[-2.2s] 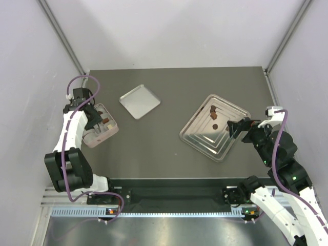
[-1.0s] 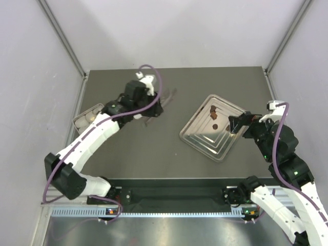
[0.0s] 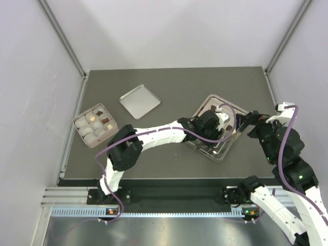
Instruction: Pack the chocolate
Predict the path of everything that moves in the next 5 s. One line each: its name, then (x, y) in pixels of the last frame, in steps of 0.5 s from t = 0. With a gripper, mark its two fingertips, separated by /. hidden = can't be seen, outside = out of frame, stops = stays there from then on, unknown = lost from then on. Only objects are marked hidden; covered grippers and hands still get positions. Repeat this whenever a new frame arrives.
metal tongs: (214, 141) (215, 142) (215, 142) (216, 142) (217, 141) (218, 138) (217, 133) (196, 122) (116, 100) (97, 125) (97, 127)
robot's left gripper: (212, 140)/(216, 145) (213, 142)/(217, 146) (211, 140)/(216, 144) (212, 141)/(217, 145) (214, 139)/(219, 144) (214, 140)/(219, 144) (217, 134)/(221, 138) (196, 121)/(201, 124) (111, 101)/(116, 99) (96, 126)/(100, 124) (97, 129)/(101, 126)
robot's right gripper: (238, 114)/(259, 116) (239, 114)/(260, 116) (239, 113)/(260, 116) (239, 113)/(260, 116) (240, 114)/(261, 116) (240, 114)/(261, 116) (240, 114)/(261, 116) (234, 113)/(253, 114) (230, 117)/(249, 118) stops

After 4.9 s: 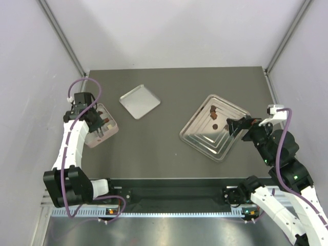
metal tongs: (97, 127) (97, 128) (98, 130) (98, 129) (132, 108) (159, 114) (186, 123) (212, 132) (217, 136) stops
robot's left gripper: (97, 128)/(101, 126) (95, 129)/(99, 126) (96, 132)/(100, 129) (95, 133)/(102, 129) (122, 109)/(129, 107) (179, 119)/(186, 120) (209, 127)/(216, 131) (211, 131)/(218, 135) (213, 134)/(221, 139) stops
robot's right gripper: (229, 118)/(248, 119) (229, 118)/(248, 119) (229, 118)/(248, 119) (229, 118)/(248, 119) (228, 118)/(248, 119) (231, 117)/(251, 118) (234, 116)/(254, 118) (235, 116)/(256, 118) stops

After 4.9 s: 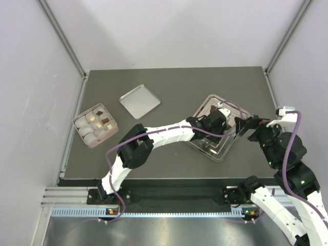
metal tongs: (216, 137) (215, 138) (214, 139) (181, 124) (147, 108) (129, 114) (116, 127) (104, 140) (104, 140) (103, 129) (140, 115)
robot's left gripper: (213, 135)/(220, 139) (212, 136)/(218, 140) (212, 138)/(217, 141) (209, 133)/(214, 135) (163, 105)/(168, 105) (107, 123)/(111, 120) (101, 137)/(105, 134) (101, 141)/(106, 138) (101, 143)/(108, 139) (101, 133)/(107, 129) (136, 117)/(142, 116)
robot's right gripper: (237, 117)/(258, 118) (237, 117)/(258, 118) (237, 117)/(257, 118) (237, 117)/(257, 118) (235, 117)/(255, 119) (230, 120)/(249, 120) stops

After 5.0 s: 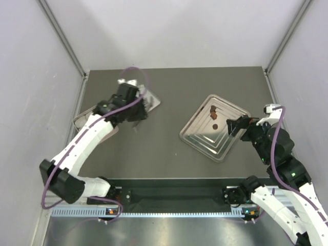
metal tongs: (143, 113) (178, 123) (201, 130) (202, 131) (206, 136) (205, 139) (204, 140) (203, 141) (196, 127) (130, 103) (93, 122)
robot's left gripper: (140, 117)/(147, 116) (190, 126)/(197, 129) (198, 131)/(205, 134) (199, 132)/(206, 136) (201, 135)/(208, 139) (201, 136)/(207, 141) (201, 139)/(206, 143) (200, 140)/(204, 143) (195, 130)/(200, 132) (129, 103)/(134, 101) (88, 121)/(93, 118)
robot's right gripper: (228, 119)/(248, 120) (235, 114)/(257, 116) (239, 114)/(261, 118) (242, 113)/(264, 118) (242, 113)/(264, 118) (242, 113)/(264, 118) (243, 114)/(265, 118) (244, 114)/(265, 119) (244, 115)/(265, 120) (238, 120)/(258, 123) (229, 119)/(249, 120)

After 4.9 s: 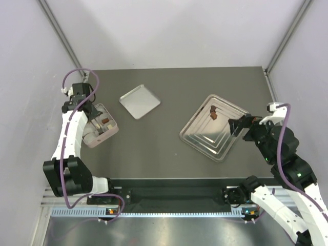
metal tongs: (94, 121) (91, 124) (91, 128) (91, 128) (93, 119) (139, 120) (188, 122) (200, 125) (201, 127) (201, 126) (197, 121)
robot's left gripper: (89, 120)/(94, 117) (86, 124)/(91, 121) (87, 129)/(92, 127) (86, 131)/(92, 127) (92, 119)/(98, 115) (155, 109)/(162, 109) (190, 120)/(198, 123) (196, 122)/(204, 126) (198, 124)/(204, 128) (199, 125)/(206, 129) (200, 126)/(205, 129)
robot's right gripper: (230, 119)/(250, 120) (227, 116)/(247, 117) (228, 116)/(247, 116) (227, 116)/(247, 116) (228, 115)/(247, 116) (230, 114)/(250, 116) (235, 115)/(255, 116) (235, 116)/(256, 117) (236, 116)/(258, 117) stops

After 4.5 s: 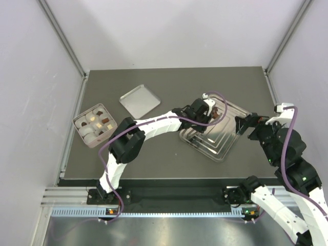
metal tongs: (201, 126) (197, 121) (193, 115) (159, 111) (108, 125) (97, 136) (95, 137) (95, 137) (95, 137) (95, 137) (102, 119)
robot's left gripper: (199, 125)/(206, 129) (200, 126)/(205, 129) (196, 121)/(201, 123) (159, 112)/(165, 111) (103, 123)/(108, 120) (91, 137)/(97, 133) (90, 139)/(96, 136) (91, 138)/(96, 135) (90, 139)/(96, 135) (89, 139)/(97, 135) (99, 123)/(106, 119)
robot's right gripper: (237, 116)/(258, 118) (238, 116)/(259, 118) (238, 118)/(259, 120) (236, 119)/(256, 120) (230, 121)/(249, 121) (218, 124)/(236, 121) (218, 122)/(235, 120) (219, 122)/(236, 119) (220, 121)/(237, 119) stops

